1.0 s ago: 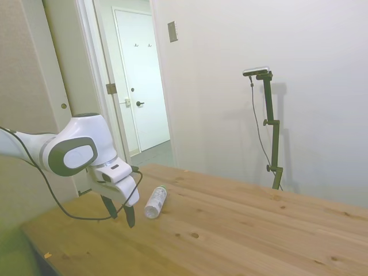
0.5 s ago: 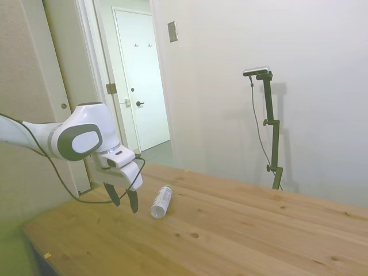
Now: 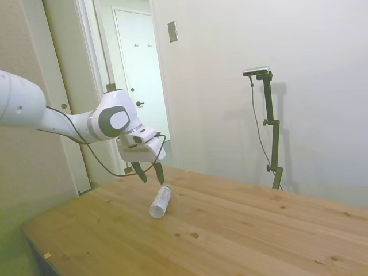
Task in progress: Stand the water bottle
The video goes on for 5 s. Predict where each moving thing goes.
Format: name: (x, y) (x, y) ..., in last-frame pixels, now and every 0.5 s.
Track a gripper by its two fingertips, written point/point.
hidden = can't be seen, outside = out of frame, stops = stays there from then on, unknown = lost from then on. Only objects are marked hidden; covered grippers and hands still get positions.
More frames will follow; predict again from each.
water bottle with green cap: (161, 201) (159, 202) (159, 202) (160, 202) (160, 202) (159, 202) (159, 201) (159, 201) (159, 184) (174, 178) (201, 170)
gripper: (161, 183)/(146, 181) (175, 170)/(161, 171) (176, 180)/(162, 179) (174, 188)/(161, 188) (173, 191)/(159, 190) (175, 191)/(160, 191) (174, 191)/(165, 191) (174, 189)/(170, 189) (176, 170)/(174, 169) (188, 160)/(186, 160) (211, 150)/(210, 149)

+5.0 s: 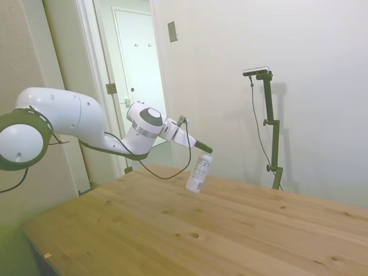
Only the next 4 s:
water bottle with green cap: (201, 170) (223, 161) (228, 164) (227, 170) (228, 174) stops
gripper: (211, 150)/(210, 149) (229, 137)/(229, 136) (229, 144)/(228, 143) (229, 152)/(229, 151) (229, 153)/(229, 152) (229, 154)/(229, 150) (228, 154)/(228, 149) (200, 150)/(199, 146) (168, 163)/(165, 159)

